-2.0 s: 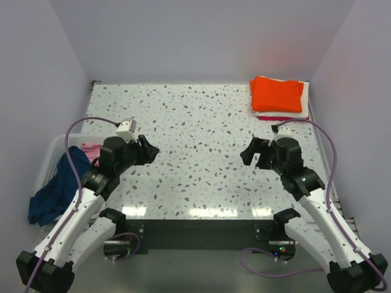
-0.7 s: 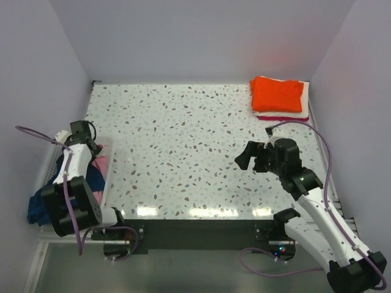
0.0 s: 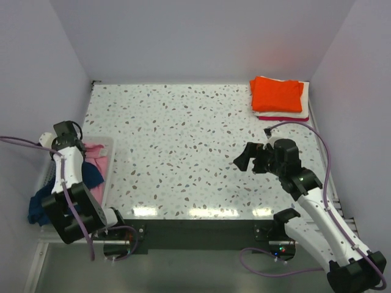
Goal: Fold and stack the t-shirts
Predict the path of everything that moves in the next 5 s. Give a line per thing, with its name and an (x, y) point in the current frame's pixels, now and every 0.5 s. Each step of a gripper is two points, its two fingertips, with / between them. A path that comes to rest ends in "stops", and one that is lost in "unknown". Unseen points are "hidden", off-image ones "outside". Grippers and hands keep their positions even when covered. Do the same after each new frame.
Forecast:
navy blue t-shirt with cartoon print: (62, 189) (62, 182) (72, 160) (113, 118) (166, 125) (179, 143) (180, 150) (180, 150) (180, 150) (182, 150) (187, 150)
robot's left gripper: (76, 164)/(76, 164) (64, 141)/(64, 141) (73, 93)/(73, 93) (122, 64)/(122, 64) (193, 88)/(193, 88) (206, 129)/(216, 130) (161, 160)/(169, 159) (159, 171)/(168, 169) (159, 172)/(165, 171) (159, 167)/(159, 167) (159, 147)/(159, 147)
robot's right gripper: (234, 161)/(252, 161) (233, 161)/(251, 161) (232, 161)/(249, 161) (232, 159)/(249, 159) (235, 155)/(253, 156) (236, 155)/(255, 157) (228, 160)/(245, 163) (217, 157)/(232, 158) (214, 152)/(227, 152) (228, 149)/(229, 149) (249, 140)/(250, 140)

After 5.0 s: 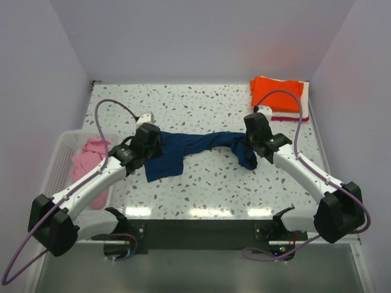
navy blue t-shirt with cartoon print: (187, 150) (188, 150) (188, 150) (186, 150) (182, 154) (175, 149) (172, 141) (172, 142) (172, 142) (172, 142) (184, 141)
robot's left gripper: (160, 149)/(161, 149) (170, 168)/(181, 169) (178, 168)/(179, 168) (156, 152)/(156, 152) (144, 141)/(144, 141) (151, 118)/(151, 118) (141, 98)/(154, 93) (137, 131)/(149, 126) (136, 159)/(147, 154) (136, 163)/(145, 160) (142, 154)/(142, 154)
robot's right gripper: (249, 140)/(250, 141) (250, 144)/(252, 144) (248, 148)/(250, 148) (238, 159)/(246, 160) (238, 161)/(248, 163) (235, 158)/(248, 161) (233, 152)/(246, 155) (229, 158)/(242, 161) (224, 164)/(236, 166) (224, 161)/(229, 162) (254, 147)/(254, 147)

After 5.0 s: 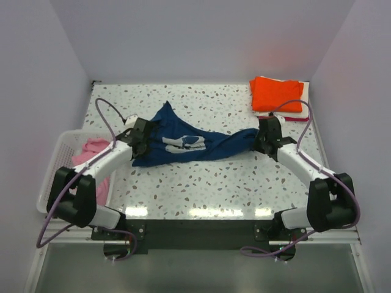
navy blue t-shirt with cartoon print: (185, 141) (191, 141) (194, 140) (194, 136) (194, 135) (194, 135) (193, 135) (193, 135) (193, 135) (191, 138) (189, 144)
robot's left gripper: (142, 152)/(142, 152) (144, 148)/(144, 148) (153, 127)/(153, 127) (145, 122)/(160, 117) (147, 147)/(149, 146) (154, 127)/(161, 123) (154, 126)/(164, 121) (155, 127)/(160, 125) (158, 121)/(158, 121) (143, 135)/(143, 135) (135, 166)/(135, 166)
robot's right gripper: (256, 146)/(256, 146) (268, 147)/(270, 148) (266, 150)/(267, 151) (262, 142)/(266, 144) (261, 140)/(265, 143) (261, 140)/(265, 143) (260, 140)/(264, 143) (260, 139)/(264, 142) (260, 139)/(264, 142) (262, 146)/(267, 149) (265, 154)/(273, 159)

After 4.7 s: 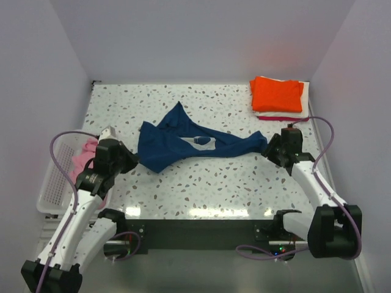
navy blue t-shirt with cartoon print: (189, 141) (188, 146) (189, 146) (189, 146) (189, 146) (189, 146) (194, 148) (198, 150) (198, 150) (198, 150) (197, 147)
robot's left gripper: (138, 158)/(138, 158) (134, 169)/(134, 169) (135, 169)/(135, 169) (136, 169)/(136, 169) (137, 168)/(137, 168) (136, 168)/(136, 168) (135, 164)/(135, 164) (133, 158)/(133, 158) (138, 152)/(138, 152) (139, 150)/(139, 150) (136, 145)/(136, 145)
robot's right gripper: (263, 153)/(270, 157) (265, 156)/(273, 160) (260, 136)/(267, 141) (254, 126)/(262, 130) (257, 133)/(261, 135) (261, 136)/(261, 136) (270, 159)/(270, 159) (266, 172)/(272, 176) (263, 182)/(269, 186) (261, 181)/(265, 184) (271, 156)/(271, 156)

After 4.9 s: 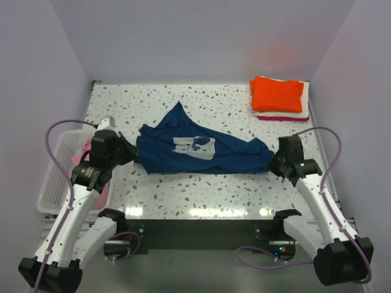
navy blue t-shirt with cartoon print: (197, 149) (191, 134) (185, 111) (183, 73) (183, 69) (186, 111) (187, 128) (191, 128) (191, 125) (191, 122) (192, 120)
robot's left gripper: (137, 149)/(137, 149) (117, 102)/(117, 102) (107, 63)/(107, 63) (135, 11)/(135, 11) (106, 17)/(106, 17) (127, 136)/(127, 136) (126, 167)/(126, 167) (132, 164)/(132, 164) (132, 135)/(132, 135) (135, 122)/(135, 122) (134, 114)/(134, 114)
robot's right gripper: (268, 167)/(268, 167) (289, 112)/(289, 112) (284, 87)/(284, 87) (252, 45)/(252, 45) (266, 47)/(266, 47) (252, 146)/(252, 146) (262, 157)/(262, 157) (265, 156)/(265, 156) (260, 139)/(260, 139) (259, 134)/(259, 134) (264, 132)/(264, 132)

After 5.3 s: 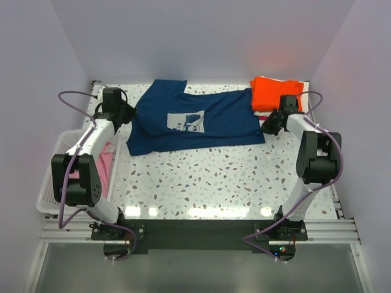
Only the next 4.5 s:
robot's left gripper: (135, 112)/(135, 112) (132, 112)/(132, 112) (132, 111)/(132, 111) (135, 106)/(137, 104) (134, 115)/(143, 106) (132, 152)/(140, 145) (129, 152)/(136, 146) (132, 151)/(136, 147) (134, 146)/(134, 146) (130, 140)/(130, 140)
robot's right gripper: (261, 130)/(261, 130) (259, 125)/(259, 125) (258, 122)/(258, 122) (255, 120)/(258, 123) (257, 120)/(267, 128) (255, 134)/(264, 142) (254, 136)/(263, 143) (254, 138)/(261, 144) (258, 138)/(258, 138) (265, 139)/(265, 139)

